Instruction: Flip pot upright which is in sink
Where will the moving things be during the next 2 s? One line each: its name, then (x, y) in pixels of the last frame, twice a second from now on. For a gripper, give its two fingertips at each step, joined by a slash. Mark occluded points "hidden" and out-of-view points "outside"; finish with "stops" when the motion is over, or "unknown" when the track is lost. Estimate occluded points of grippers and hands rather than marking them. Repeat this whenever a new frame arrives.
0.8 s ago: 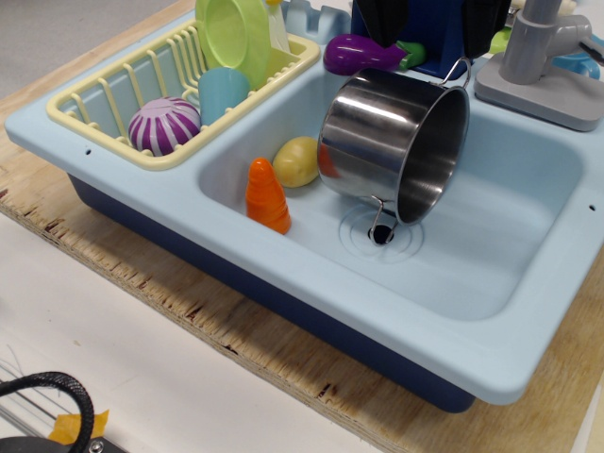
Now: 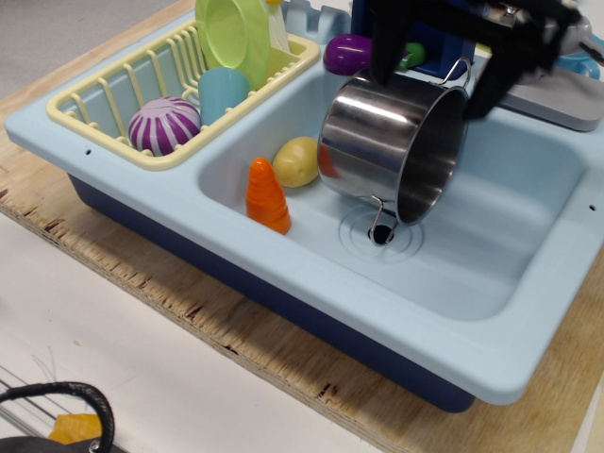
stainless steel pot: (394, 147) (394, 147) (394, 147) (391, 140) (389, 136)
black robot gripper: (380, 81)/(473, 117) (380, 95)/(464, 137) (378, 106)/(456, 144) (351, 97)/(413, 124) (334, 93)/(387, 112)

